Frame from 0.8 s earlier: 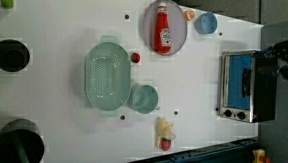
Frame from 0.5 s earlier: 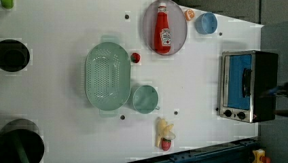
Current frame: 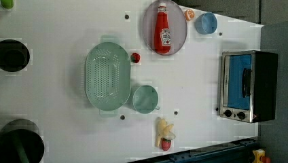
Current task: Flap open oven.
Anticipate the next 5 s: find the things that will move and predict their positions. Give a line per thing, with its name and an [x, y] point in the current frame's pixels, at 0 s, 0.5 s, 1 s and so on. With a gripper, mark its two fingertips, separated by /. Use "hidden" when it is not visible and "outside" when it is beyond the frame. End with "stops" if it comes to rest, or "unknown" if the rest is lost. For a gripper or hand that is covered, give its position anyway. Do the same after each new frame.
blue oven door with black handle: [239, 82] [239, 82] [239, 82] [239, 82] [239, 82] [239, 82] [239, 82] [239, 82] [238, 82] [234, 82] [224, 81]
robot gripper: outside [268, 103]/[268, 106] [262, 96]/[262, 99] [263, 84]/[263, 87] [254, 83]/[255, 86] [251, 83]/[251, 86] [249, 81]/[249, 84] [247, 81]/[247, 84] [244, 80]/[244, 83] [234, 79]/[234, 82] [215, 80]/[215, 83]

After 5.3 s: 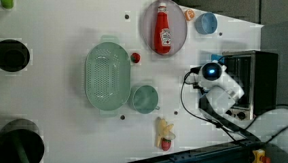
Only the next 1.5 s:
robot gripper: [204, 81]/[204, 85] [201, 81]/[202, 84] [198, 71]/[200, 74] [218, 59]/[220, 62]

